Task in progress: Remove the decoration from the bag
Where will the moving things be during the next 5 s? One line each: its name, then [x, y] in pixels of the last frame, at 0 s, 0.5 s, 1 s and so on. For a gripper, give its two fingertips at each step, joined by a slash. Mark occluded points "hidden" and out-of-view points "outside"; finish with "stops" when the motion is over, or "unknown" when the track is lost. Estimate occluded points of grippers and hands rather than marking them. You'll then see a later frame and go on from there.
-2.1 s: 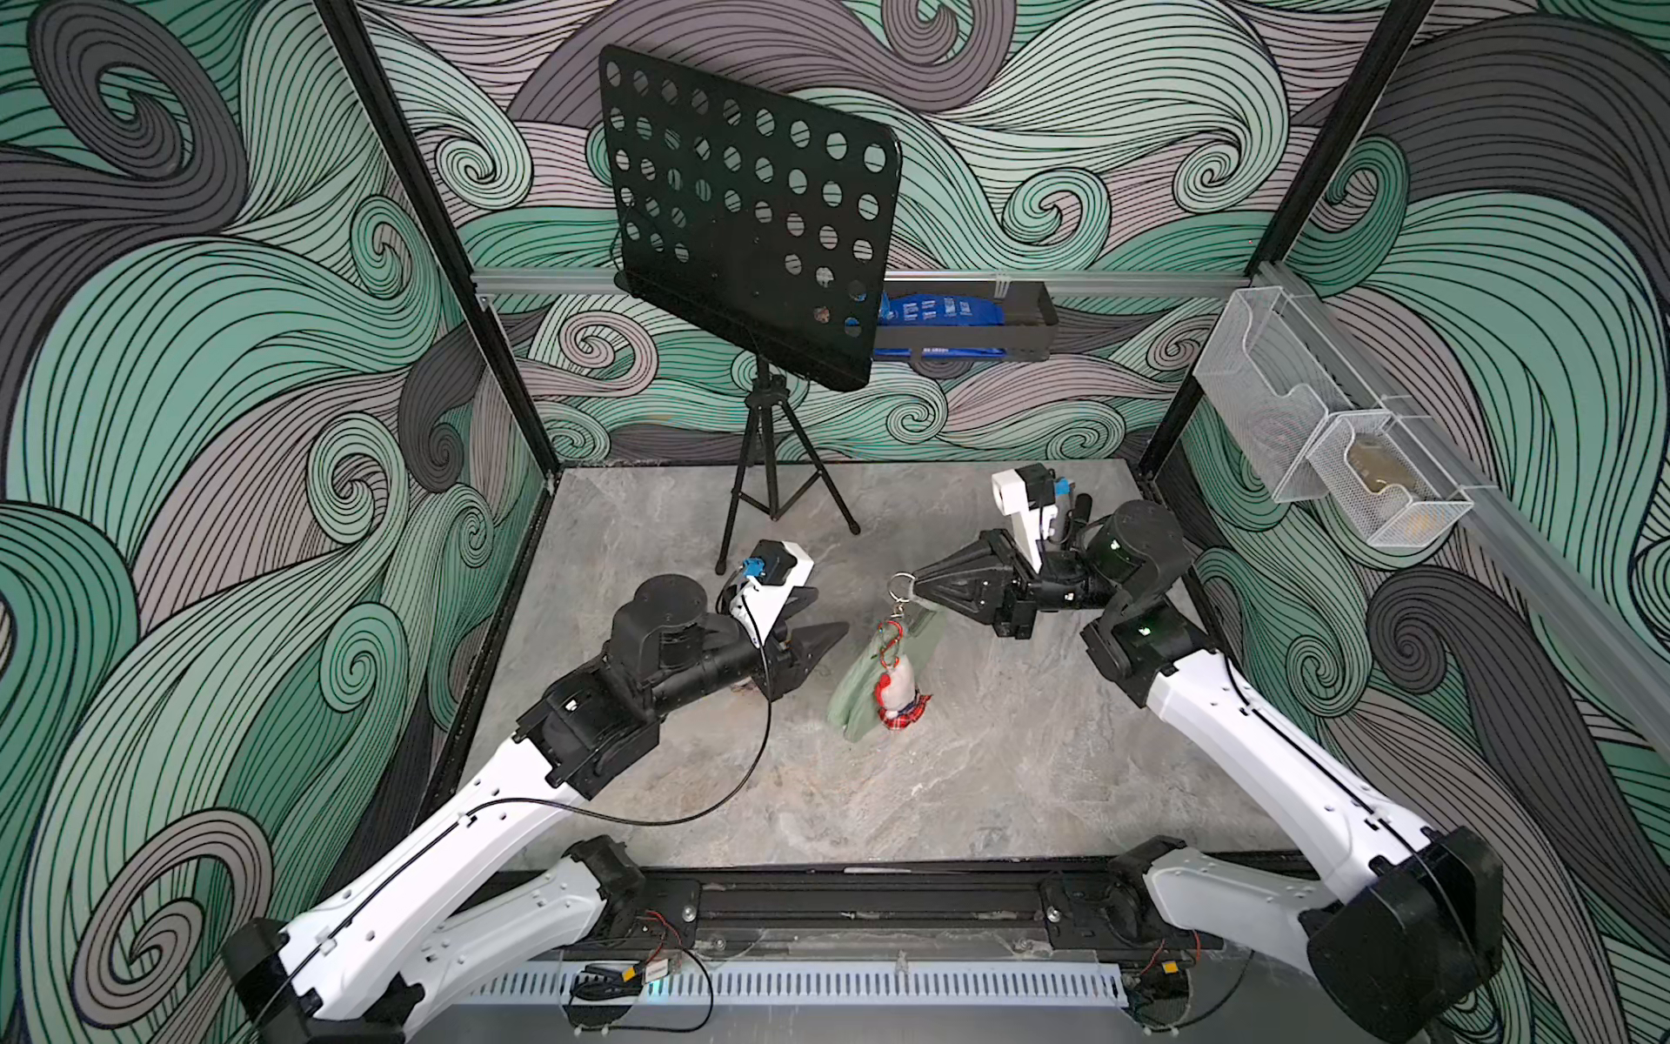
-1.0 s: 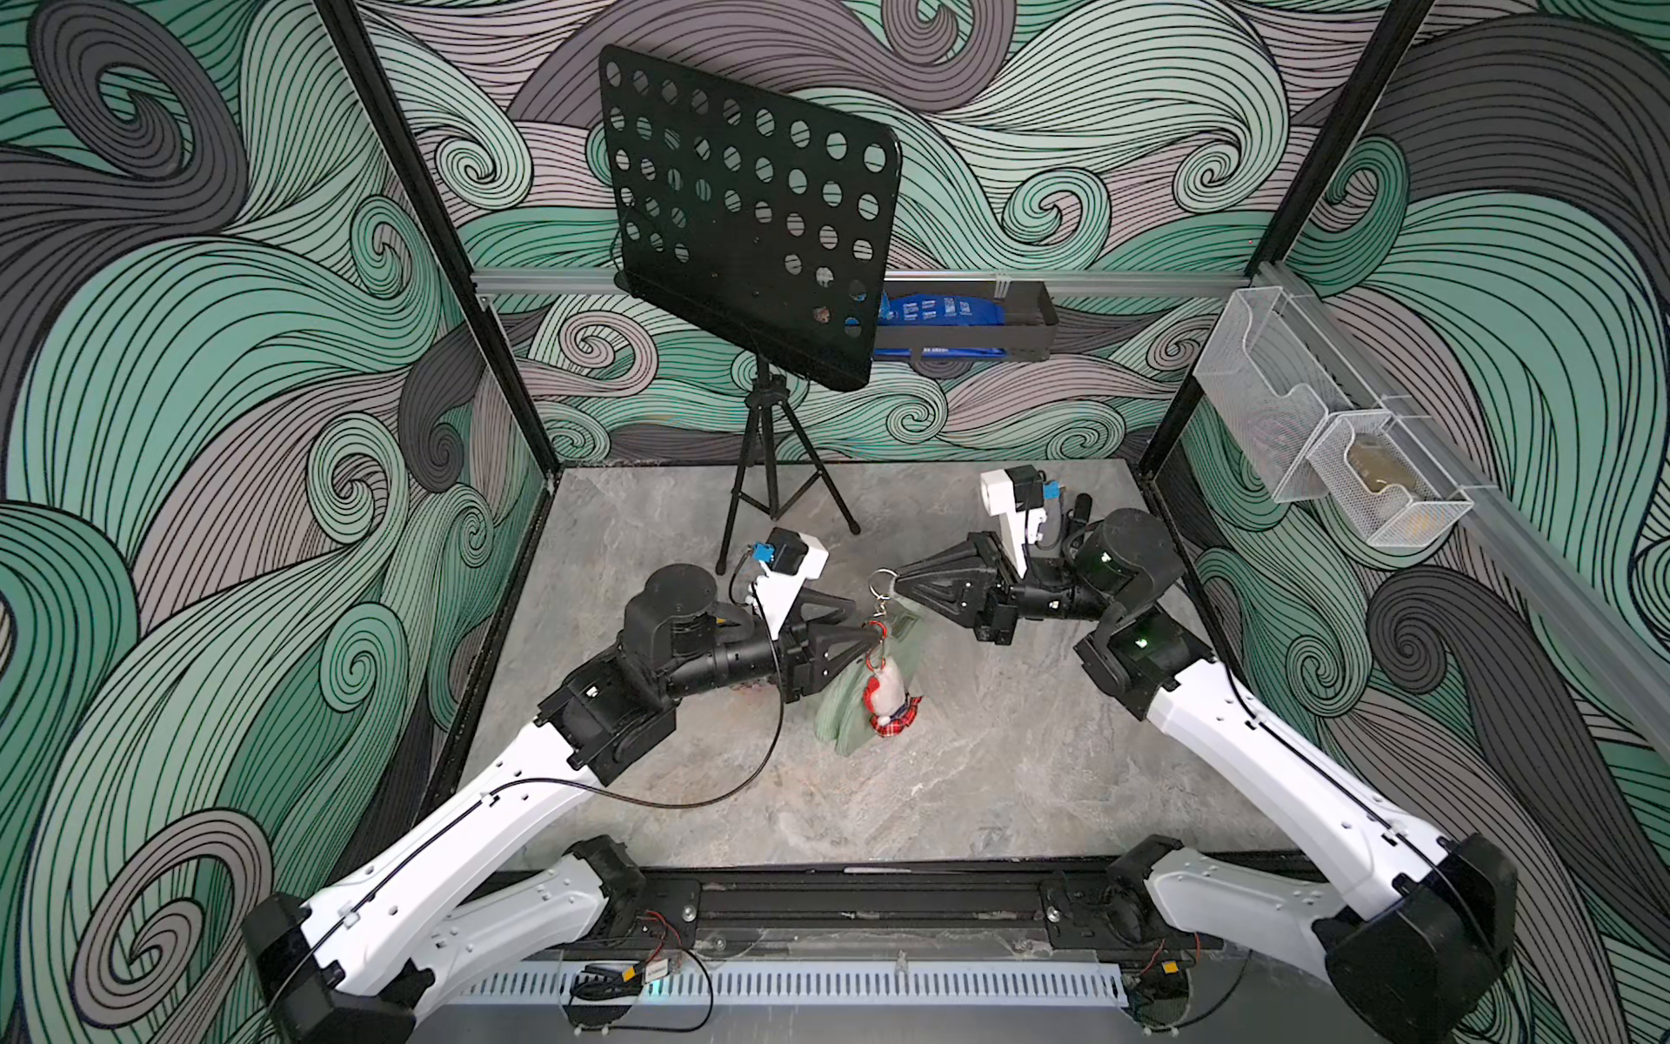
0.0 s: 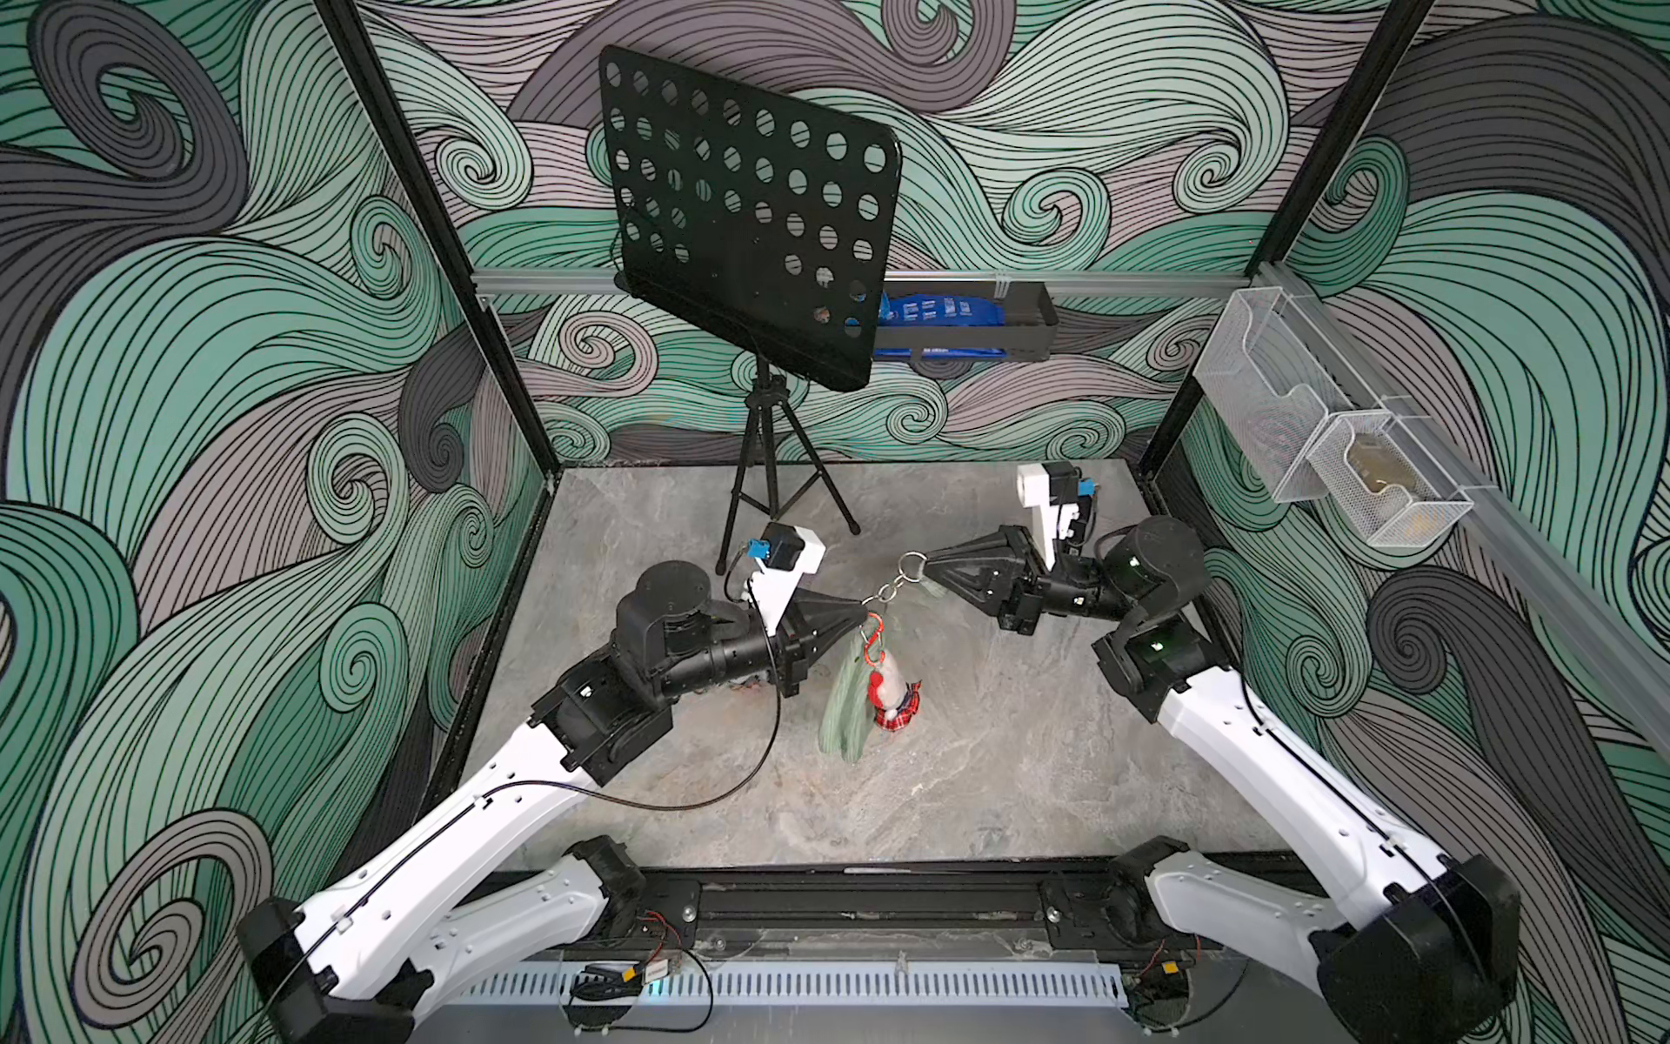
green shoulder bag: [853, 692] [848, 686] [859, 713] [853, 726] [853, 726] [846, 716] [877, 674] stops
red and white plush charm: [890, 686] [890, 684] [885, 715] [877, 733] [877, 733] [870, 717] [854, 681] [858, 669] [857, 669] [859, 671] [838, 676]
robot's left gripper: [861, 610]/[862, 612] [863, 601]/[864, 602] [867, 627]/[868, 629] [867, 644]/[867, 646] [868, 645]/[868, 647] [840, 604]/[855, 649] [821, 601]/[851, 644] [835, 611]/[860, 643] [831, 604]/[857, 638] [852, 610]/[869, 634] [853, 610]/[865, 627]
robot's right gripper: [926, 564]/[925, 561] [956, 605]/[948, 576] [916, 655]/[901, 615] [893, 658]/[883, 629] [885, 653]/[884, 650] [884, 636]/[884, 633] [878, 605]/[878, 603] [881, 595]/[881, 593] [877, 598]/[877, 596] stops

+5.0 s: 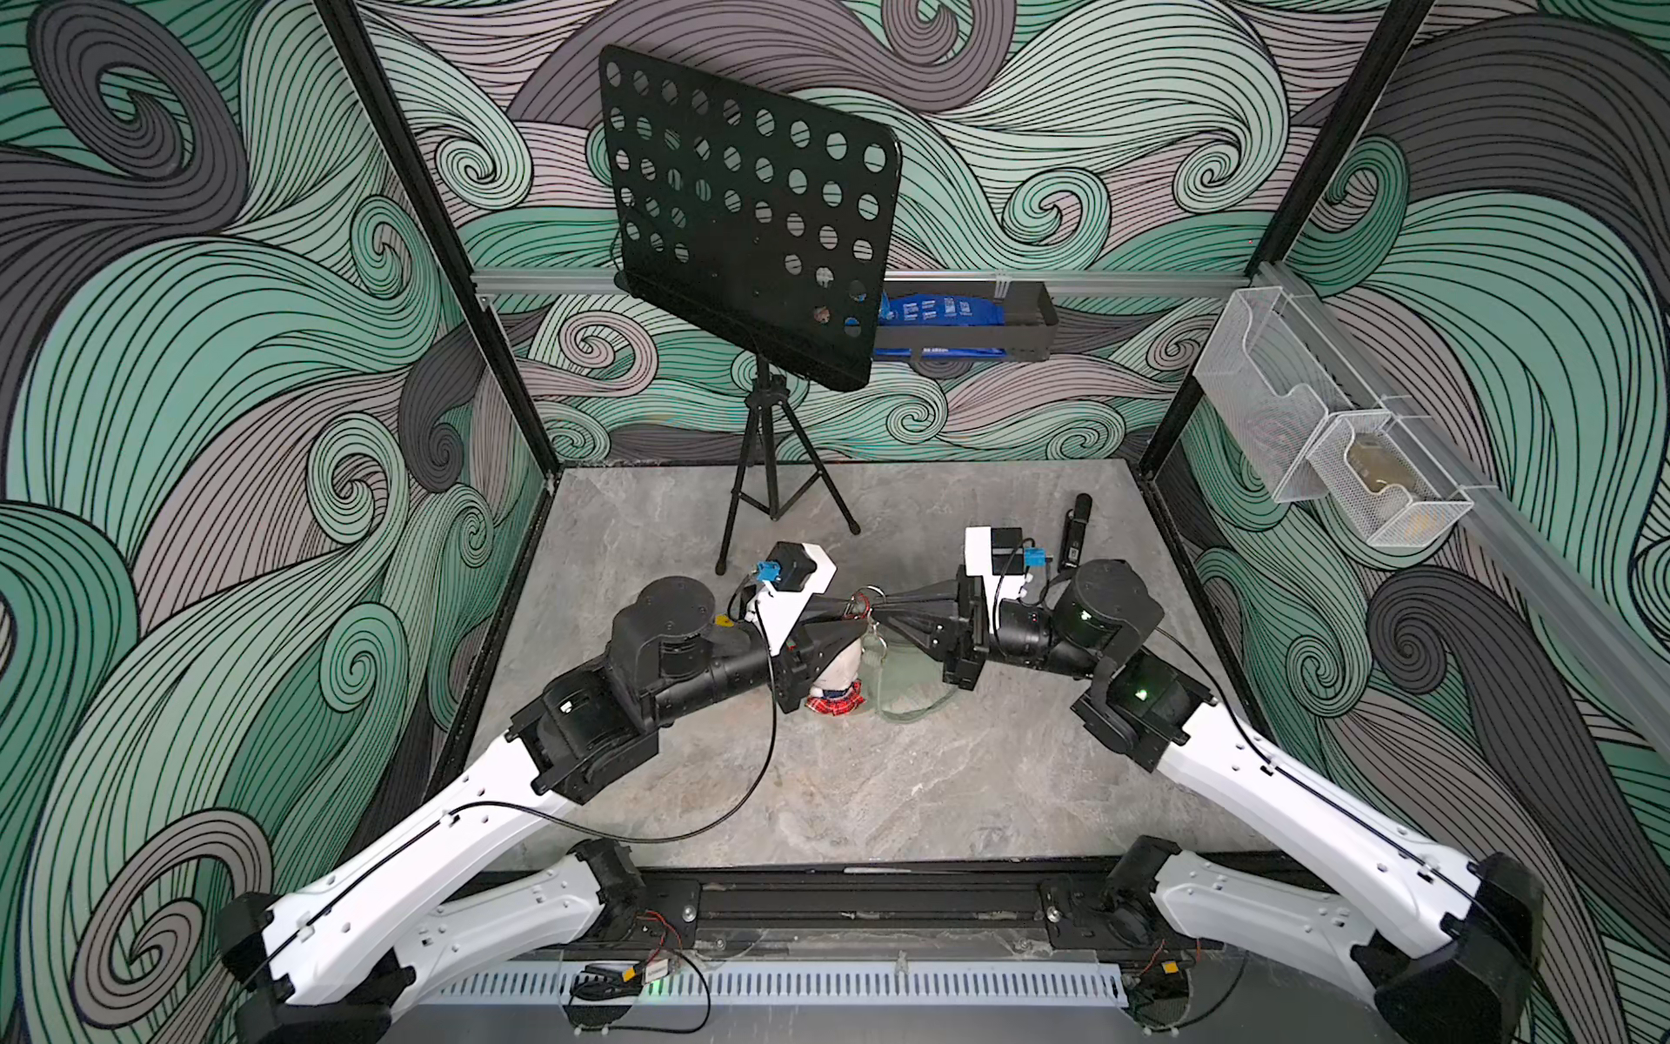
green shoulder bag: [890, 671] [898, 676] [892, 680] [892, 692] [898, 686] [891, 691] [881, 696] [872, 709] [861, 726] stops
red and white plush charm: [838, 676] [843, 681] [840, 687] [845, 697] [856, 697] [858, 698] [863, 703] [865, 720] [863, 742] [858, 746] [847, 732]
robot's left gripper: [853, 610]/[865, 627] [850, 617]/[861, 632] [857, 630]/[866, 647] [859, 636]/[869, 659] [860, 629]/[877, 668] [867, 635]/[875, 655] [869, 637]/[874, 648] [870, 656]/[872, 664] [870, 677]/[871, 686] [866, 686]/[867, 694] [881, 673]/[881, 682]
robot's right gripper: [873, 609]/[874, 607] [878, 614]/[878, 611] [879, 619]/[879, 617] [882, 626]/[882, 623] [886, 624]/[886, 621] [886, 632]/[886, 630] [889, 629]/[889, 627] [888, 641]/[888, 638] [884, 661]/[883, 659] stops

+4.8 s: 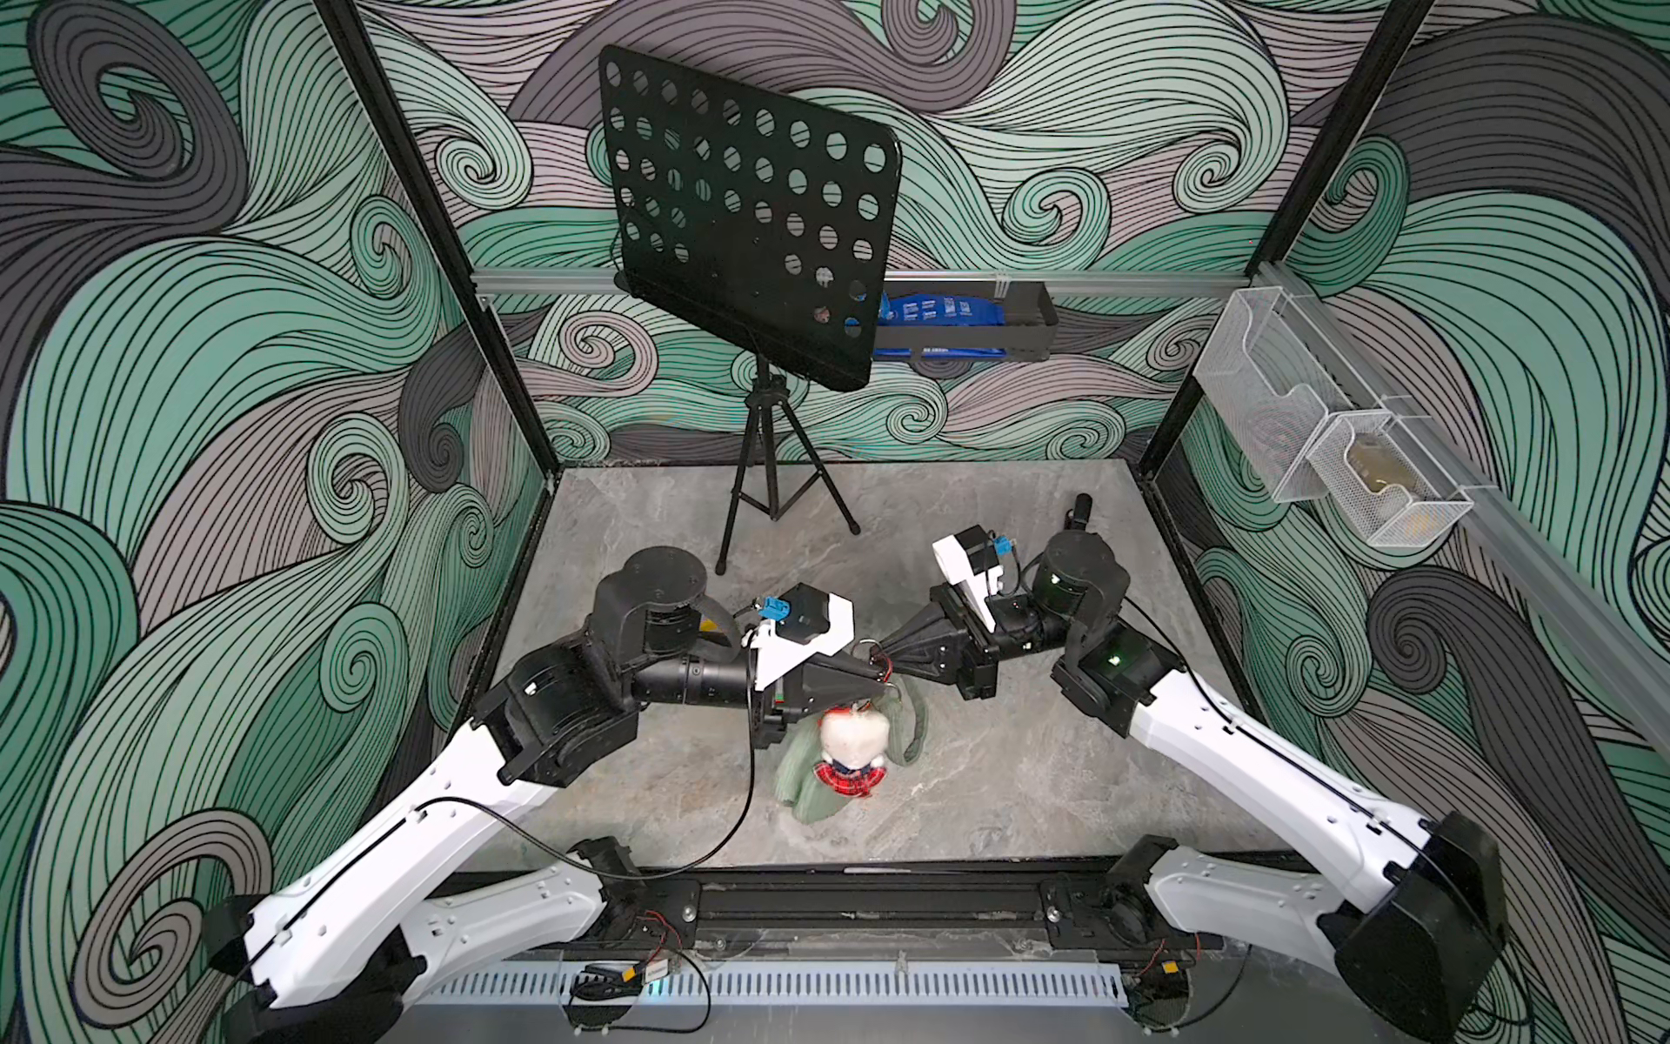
green shoulder bag: [840, 746] [866, 697] [913, 611] [911, 621] [909, 627] [908, 629] [912, 637] [902, 636] [885, 617] stops
red and white plush charm: [853, 746] [835, 702] [822, 673] [806, 679] [805, 679] [809, 679] [817, 682] [826, 692] stops
robot's left gripper: [879, 678]/[879, 687] [866, 639]/[868, 647] [819, 619]/[824, 623] [800, 625]/[812, 631] [801, 627]/[814, 634] [808, 629]/[812, 631] [814, 637]/[819, 640] [835, 654]/[839, 659] [847, 656]/[851, 661] stops
robot's right gripper: [874, 660]/[873, 658] [881, 615]/[881, 614] [927, 558]/[929, 557] [933, 558]/[934, 557] [930, 560]/[931, 559] [930, 560]/[931, 559] [927, 558]/[940, 553] [874, 589]/[885, 580] [845, 642]/[854, 635] [842, 647]/[845, 645] [842, 645]/[843, 645]

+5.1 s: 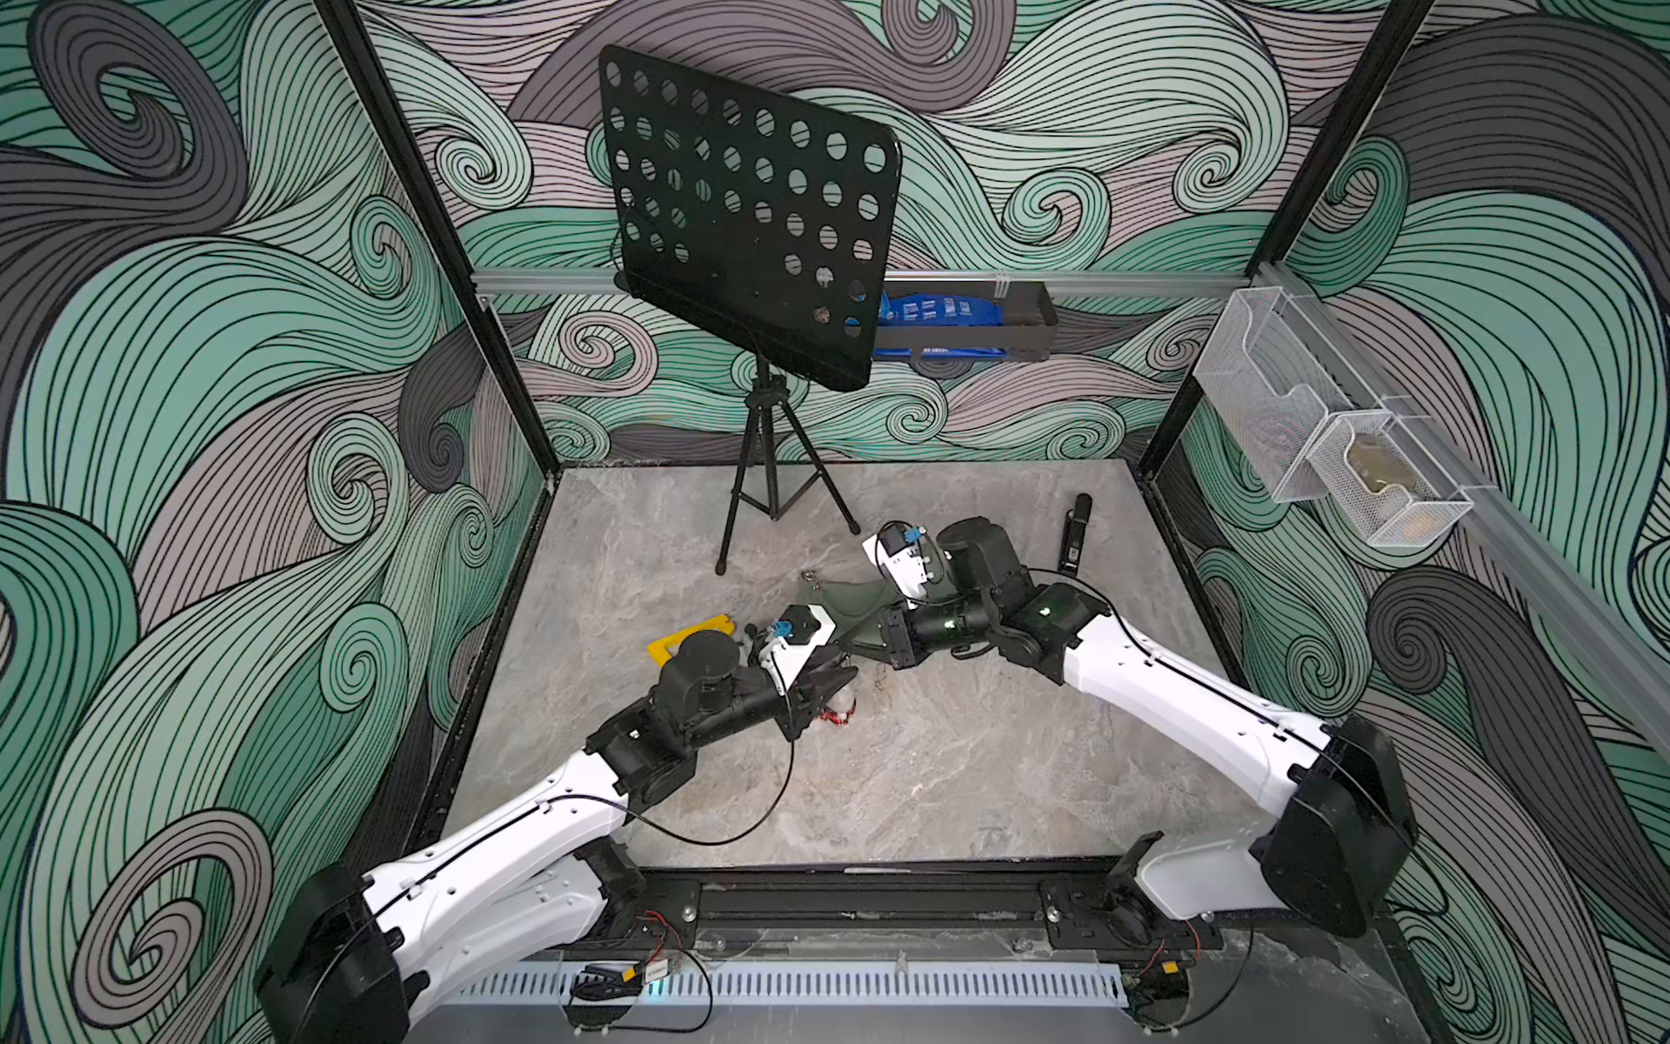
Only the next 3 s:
robot's left gripper: [840, 651]/[855, 672] [829, 650]/[847, 672] [768, 630]/[794, 641] [720, 629]/[747, 633] [723, 631]/[751, 636] [691, 605]/[733, 607] [614, 597]/[681, 591]
robot's right gripper: [842, 644]/[842, 644] [848, 634]/[848, 634] [848, 632]/[849, 632] [831, 655]/[831, 655] [862, 636]/[874, 630] [904, 556]/[928, 547] [1016, 589]/[1069, 588]

